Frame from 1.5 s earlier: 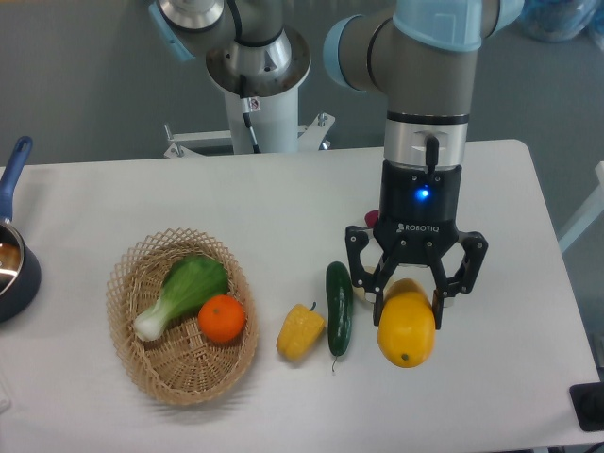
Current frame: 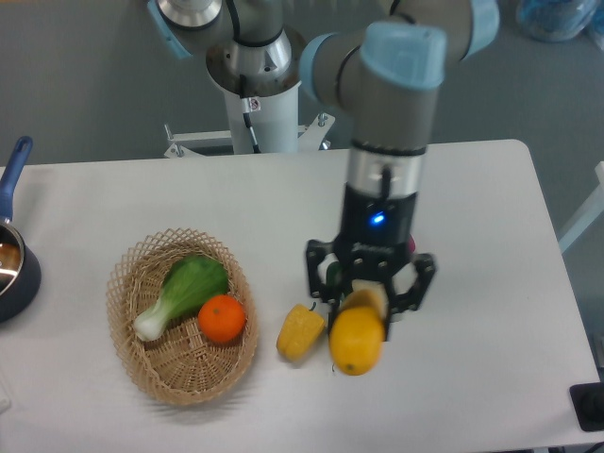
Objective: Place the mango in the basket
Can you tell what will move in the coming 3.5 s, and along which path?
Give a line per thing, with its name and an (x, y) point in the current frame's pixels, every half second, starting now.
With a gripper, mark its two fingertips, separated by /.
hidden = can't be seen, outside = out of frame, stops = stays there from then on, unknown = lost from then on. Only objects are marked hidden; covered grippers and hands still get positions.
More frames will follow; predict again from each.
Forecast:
yellow mango: (358, 332) (249, 326) (193, 326) (180, 333) (168, 339) (162, 342) (170, 354) (173, 351)
gripper: (391, 334)/(364, 331) (262, 327)/(241, 321) (192, 332)/(173, 325) (194, 338)/(174, 331) (193, 342)/(173, 336) (186, 342)/(165, 338) (202, 351)/(159, 342) (230, 348)/(172, 340)

